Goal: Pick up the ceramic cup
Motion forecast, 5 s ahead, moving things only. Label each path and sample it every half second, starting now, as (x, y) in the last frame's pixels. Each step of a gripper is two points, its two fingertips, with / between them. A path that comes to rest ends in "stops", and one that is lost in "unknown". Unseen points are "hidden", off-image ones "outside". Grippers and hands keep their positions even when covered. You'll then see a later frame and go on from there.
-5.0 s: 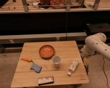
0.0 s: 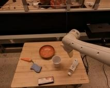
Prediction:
robot's right gripper: (70, 55)/(61, 46) (68, 55)/(59, 46) (66, 56)/(56, 48) (65, 57)/(55, 49) (63, 58)/(53, 50) (63, 58)/(53, 52) (63, 59)/(52, 52) (63, 59)/(52, 54) (63, 59)/(52, 54) (61, 59)/(50, 55) (60, 60)/(48, 56)

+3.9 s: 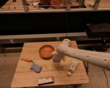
robot's right gripper: (63, 59)/(52, 54) (62, 59)/(50, 55) (60, 60)/(49, 56) (59, 60)/(47, 57) (58, 61)/(46, 58) (57, 60)/(45, 58) (57, 61)/(45, 58) stops

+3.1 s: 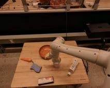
robot's right gripper: (57, 61)/(45, 58) (57, 61)/(45, 59) (57, 61)/(45, 59) (57, 61)/(45, 59) (57, 61)/(45, 58) (57, 61)/(45, 58) (57, 61)/(45, 58) (57, 60)/(45, 58) (57, 60)/(45, 58) (56, 60)/(46, 58) (53, 59)/(48, 58)

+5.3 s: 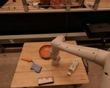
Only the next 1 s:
robot's right gripper: (52, 57)/(50, 57) (52, 55)/(51, 55) (51, 55)/(50, 55)

